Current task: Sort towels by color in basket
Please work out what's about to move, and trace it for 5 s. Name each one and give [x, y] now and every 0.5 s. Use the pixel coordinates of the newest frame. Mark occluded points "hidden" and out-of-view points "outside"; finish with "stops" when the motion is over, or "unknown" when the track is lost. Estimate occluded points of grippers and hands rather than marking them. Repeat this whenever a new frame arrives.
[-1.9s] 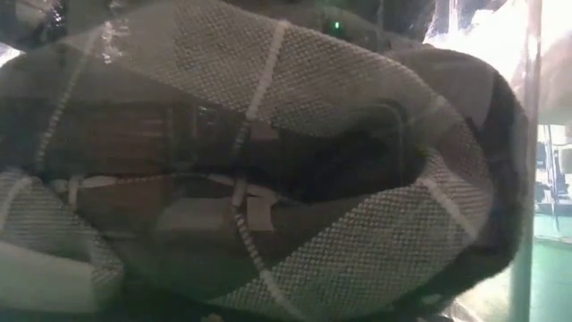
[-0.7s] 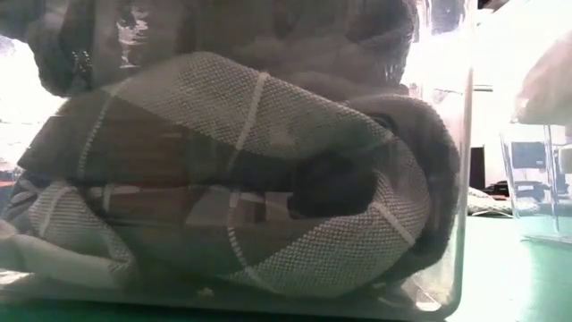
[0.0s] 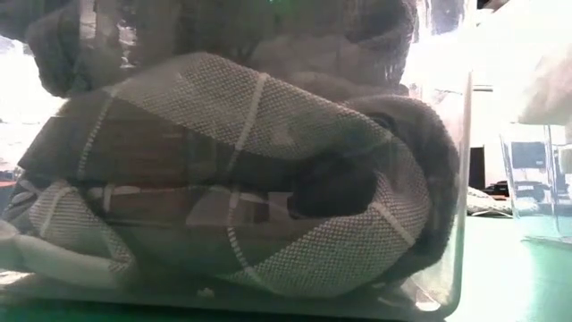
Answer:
clear bin of dark towels: [223, 134] [223, 134] [223, 134] [248, 112] [255, 130] [255, 130] [253, 130] [245, 131] [238, 132] [237, 132] [231, 132]
black and gray plaid towel: [232, 182] [232, 182] [232, 182] [254, 159] [266, 182] [266, 182] [266, 183] [261, 184] [257, 185] [254, 190] [246, 194]
dark gray towel: [223, 34] [223, 34] [223, 34] [268, 16] [259, 25] [259, 25] [258, 27] [253, 38] [248, 49] [248, 58] [246, 67]
orange towel: hidden hidden hidden hidden hidden hidden hidden hidden [398, 4] [379, 9] [353, 18]

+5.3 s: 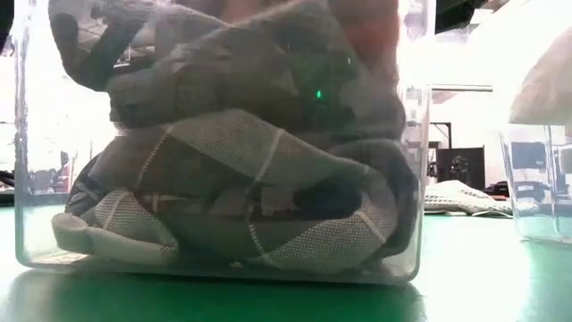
dark gray towel: [243, 73] [241, 79] [239, 71] [237, 64] [237, 64] [237, 64] [239, 70] [237, 64] [237, 60] stops
orange towel: [329, 25] [325, 32] [336, 24] [344, 18] [344, 18] [344, 18] [333, 25] [344, 19] [352, 14] stops

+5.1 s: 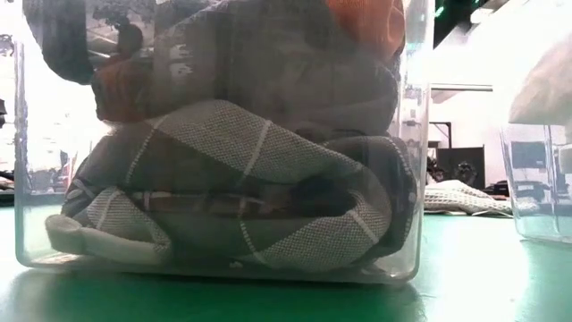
cream towel: [551, 84] [551, 84] [551, 84] [551, 84] [551, 84] [551, 87] [551, 89] [551, 91] [551, 92] [550, 97] [550, 108]
light gray towel: hidden hidden hidden hidden hidden hidden [543, 31] [543, 37] [540, 44] [541, 48] [544, 53]

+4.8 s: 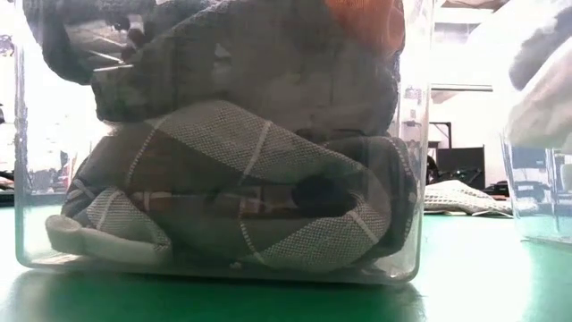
clear bin of light towels: [542, 123] [542, 123] [542, 123] [542, 123] [542, 123] [551, 123] [551, 123] [555, 123] [559, 123] stops
cream towel: [550, 106] [550, 113] [550, 109] [549, 107] [552, 122] [558, 138] [558, 138] [562, 151] [567, 164] stops
light gray towel: [543, 52] [545, 55] [545, 51] [544, 48] [545, 67] [549, 79] [549, 79] [555, 89] [562, 100] [564, 105] [566, 109]

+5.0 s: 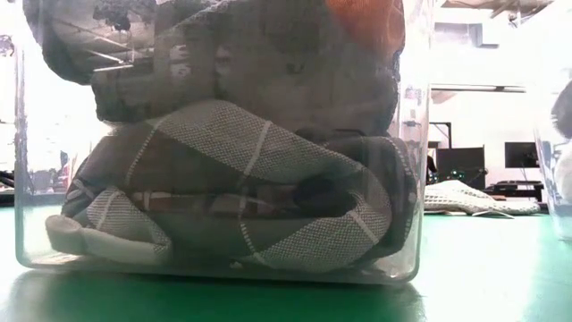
light gray towel: [566, 109] [564, 106] [563, 102] [567, 121] stops

